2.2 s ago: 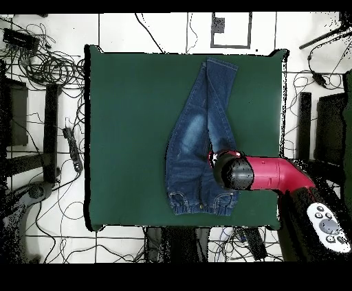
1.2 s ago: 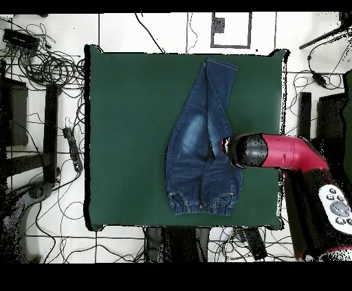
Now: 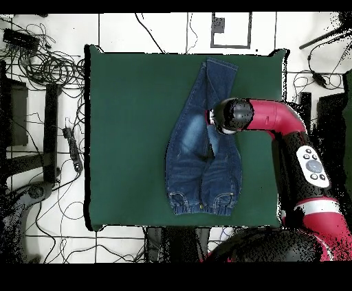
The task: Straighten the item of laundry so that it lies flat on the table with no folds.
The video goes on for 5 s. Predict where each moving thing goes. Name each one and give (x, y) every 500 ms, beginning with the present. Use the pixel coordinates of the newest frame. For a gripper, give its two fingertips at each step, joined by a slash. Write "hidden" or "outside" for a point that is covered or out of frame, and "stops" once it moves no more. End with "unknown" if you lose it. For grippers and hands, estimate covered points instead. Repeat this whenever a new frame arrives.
gripper: (211, 117)/(222, 116) (209, 108)/(219, 106) (209, 98)/(220, 95) (210, 96)/(220, 92) (208, 101)/(217, 98) (213, 99)/(213, 99) (213, 99)/(213, 99) (213, 99)/(213, 99) (214, 99)/(214, 99) (213, 99)/(214, 99) (208, 99)/(218, 97)

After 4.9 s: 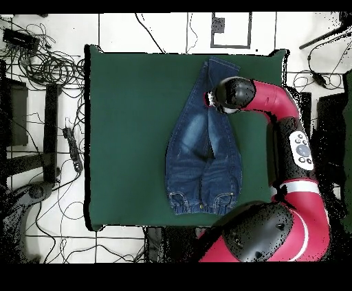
gripper: (208, 99)/(218, 97) (208, 99)/(218, 97) (208, 99)/(218, 97) (208, 99)/(218, 97) (208, 96)/(218, 94) (210, 94)/(212, 93) (212, 93)/(212, 93) (213, 93)/(213, 93) (222, 94)/(222, 94) (235, 94)/(235, 94) (238, 94)/(238, 94)

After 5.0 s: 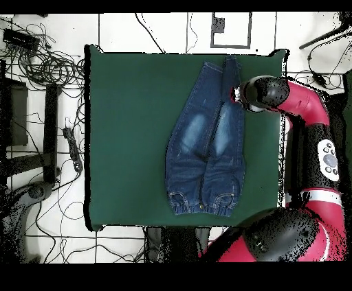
blue jeans: (210, 144) (210, 144) (211, 143) (212, 142) (213, 142) (213, 141) (217, 140) (219, 139) stops
gripper: (238, 94)/(238, 94) (238, 94)/(238, 94) (242, 95)/(242, 95) (252, 93)/(252, 93) (253, 93)/(253, 93) (253, 93)/(253, 93) (262, 95)/(262, 95) (264, 101)/(264, 101) (264, 100)/(264, 100) (263, 100)/(264, 100) (256, 100)/(265, 99)

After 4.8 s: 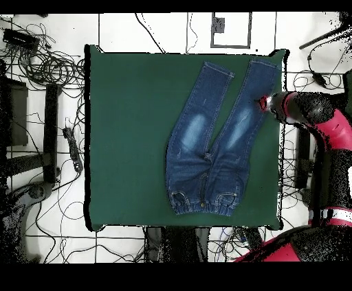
gripper: (259, 100)/(264, 99) (256, 100)/(265, 99) (259, 99)/(269, 96) (270, 88)/(280, 83) (273, 79)/(284, 74) (267, 76)/(279, 71) (255, 75)/(267, 70) (253, 75)/(264, 70) (253, 76)/(265, 71) (249, 74)/(261, 70) (245, 75)/(257, 71)

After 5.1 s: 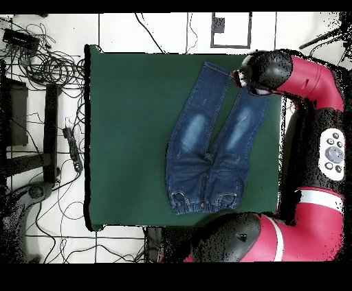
gripper: (243, 77)/(255, 73) (233, 84)/(244, 81) (222, 84)/(233, 82) (221, 85)/(232, 82) (218, 86)/(230, 84) (219, 85)/(230, 83) (226, 82)/(237, 81) (223, 84)/(234, 82) (218, 82)/(230, 81) (214, 82)/(225, 81) (210, 90)/(221, 88)

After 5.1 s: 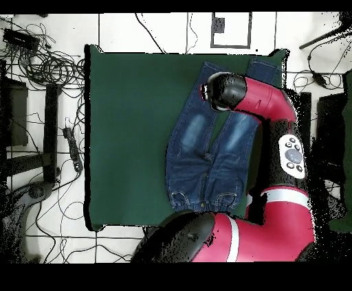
gripper: (210, 91)/(221, 89) (206, 96)/(217, 95) (202, 105)/(212, 103) (202, 104)/(212, 103) (209, 102)/(209, 102) (209, 102)/(209, 102) (209, 100)/(209, 100) (210, 96)/(210, 96) (210, 95)/(210, 95) (209, 94)/(209, 94) (204, 89)/(204, 89)

